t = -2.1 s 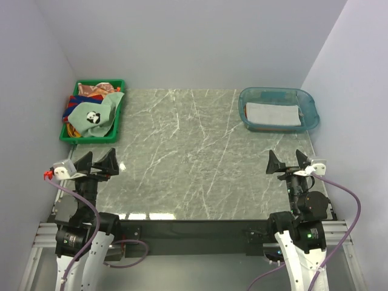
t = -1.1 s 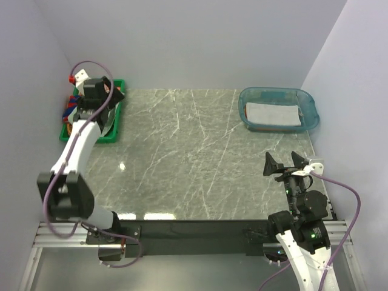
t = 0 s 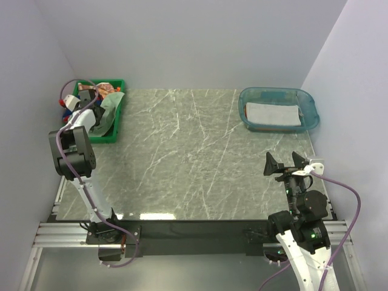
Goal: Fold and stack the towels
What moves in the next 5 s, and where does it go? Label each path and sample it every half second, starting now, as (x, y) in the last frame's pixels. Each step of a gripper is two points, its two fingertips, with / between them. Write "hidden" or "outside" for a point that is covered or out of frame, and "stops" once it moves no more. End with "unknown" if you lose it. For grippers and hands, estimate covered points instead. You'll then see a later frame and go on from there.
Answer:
light green panda towel: (96, 117) (98, 117) (99, 99) (112, 76) (143, 105) (165, 157) (169, 166) (169, 166) (169, 166) (168, 167) (166, 168)
robot's left gripper: (90, 128)/(98, 116) (92, 127)/(93, 125) (79, 103)/(80, 102) (111, 36)/(111, 36) (162, 124)/(162, 124) (151, 186)/(163, 177) (150, 151)/(164, 145) (159, 124)/(171, 121) (161, 130)/(172, 129) (168, 129)/(168, 129) (171, 127)/(171, 127)
robot's right gripper: (268, 151)/(291, 151) (267, 151)/(290, 151) (267, 152)/(290, 151) (266, 152)/(289, 151) (273, 153)/(297, 148) (224, 151)/(241, 146) (206, 162)/(219, 159) (208, 166)/(220, 163) (207, 166)/(220, 163) (208, 168)/(222, 165) (209, 165)/(223, 162)

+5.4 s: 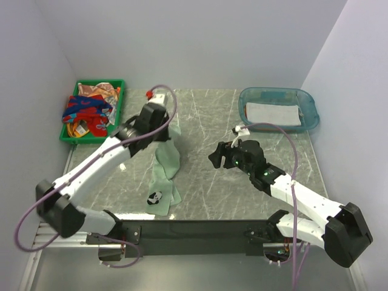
light green panda towel: (165, 169) (169, 170) (181, 175) (182, 173) (182, 175) (182, 180) stops
robot's left gripper: (168, 133)/(168, 133) (189, 130)/(189, 130) (214, 159)/(231, 157) (185, 142)/(194, 141) (175, 169)/(178, 168) (170, 182)/(182, 175) (167, 145)/(180, 140) (168, 147)/(180, 145) (170, 149)/(177, 148) stops
robot's right gripper: (209, 156)/(222, 154) (219, 152)/(233, 151) (238, 153)/(252, 156) (225, 157)/(234, 159) (216, 162)/(220, 163) (205, 137)/(214, 138) (210, 138)/(225, 141) (212, 140)/(227, 144) (213, 145)/(225, 148) (215, 149)/(225, 151) (218, 149)/(225, 151)

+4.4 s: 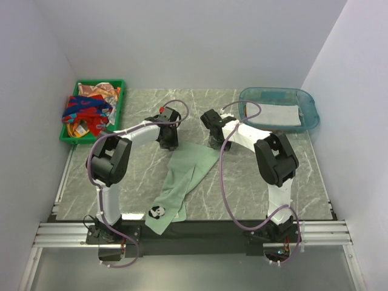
light green panda towel: (182, 181) (182, 181) (184, 181) (185, 181) (185, 181) (185, 181) (185, 181) (183, 180) (182, 179) (182, 175) (181, 162)
robot's right gripper: (215, 148)/(225, 150) (218, 150)/(225, 152) (222, 152)/(229, 154) (231, 158)/(237, 161) (227, 149)/(233, 153) (227, 156)/(232, 159) (226, 154)/(226, 154) (219, 147)/(219, 147) (217, 146)/(217, 146) stops

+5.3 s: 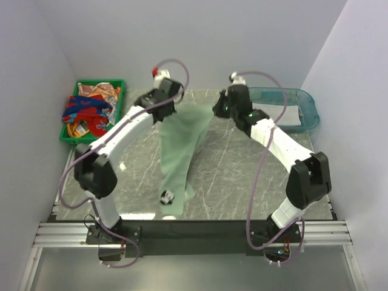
light green panda towel: (181, 153) (186, 147) (190, 142) (191, 141) (186, 149) (184, 150) (184, 158) (184, 165) (184, 167) (184, 168) (184, 165)
robot's left gripper: (165, 109)/(165, 109) (141, 70)/(141, 70) (140, 87)/(140, 87) (154, 96)/(154, 96) (159, 104)/(159, 104) (157, 108)/(157, 108) (155, 124)/(155, 124) (153, 147)/(153, 147) (152, 144)/(152, 144) (152, 158)/(152, 158) (153, 170)/(153, 170)
robot's right gripper: (213, 109)/(213, 109) (224, 69)/(224, 69) (240, 91)/(240, 91) (219, 92)/(219, 92) (210, 104)/(210, 104) (211, 108)/(211, 108) (212, 124)/(212, 124) (213, 145)/(213, 145) (214, 145)/(214, 145) (214, 156)/(214, 156) (212, 168)/(212, 168)

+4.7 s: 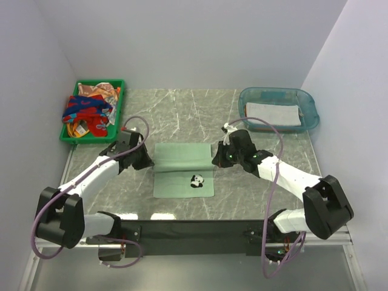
light green panda towel: (184, 168) (184, 162) (184, 156) (184, 156) (184, 157) (185, 159) (186, 159) (186, 159) (186, 159) (186, 160) (188, 162)
robot's left gripper: (153, 164)/(153, 164) (154, 173)/(154, 173) (156, 161)/(156, 161) (154, 156)/(154, 156) (156, 165)/(156, 164) (144, 171)/(158, 162) (156, 156)/(170, 151) (158, 160)/(172, 157) (159, 167)/(170, 166) (153, 179)/(165, 176) (151, 172)/(164, 165)
robot's right gripper: (213, 162)/(213, 162) (211, 172)/(211, 172) (211, 157)/(211, 157) (213, 151)/(213, 151) (215, 156)/(215, 156) (215, 161)/(222, 160) (203, 148)/(212, 146) (204, 156)/(213, 153) (208, 166)/(210, 165) (208, 176)/(212, 174) (208, 181)/(214, 178)

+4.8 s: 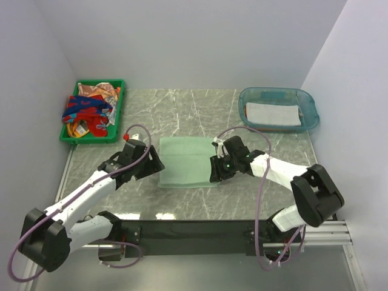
robot's left gripper: (150, 172)/(164, 167) (156, 179)/(165, 175) (161, 182)/(163, 181) (160, 182)/(164, 181) (162, 182)/(163, 181) (164, 179)/(164, 179) (161, 179)/(161, 179) (162, 180)/(162, 180) (162, 180)/(162, 180) (162, 182)/(162, 182) (164, 185)/(164, 185)
robot's right gripper: (210, 181)/(215, 179) (209, 177)/(215, 175) (215, 175)/(222, 175) (215, 178)/(221, 179) (218, 179)/(218, 179) (218, 178)/(218, 178) (217, 177)/(217, 177) (216, 182)/(217, 182) (210, 166)/(220, 168) (189, 138)/(198, 140) (195, 133)/(203, 138)

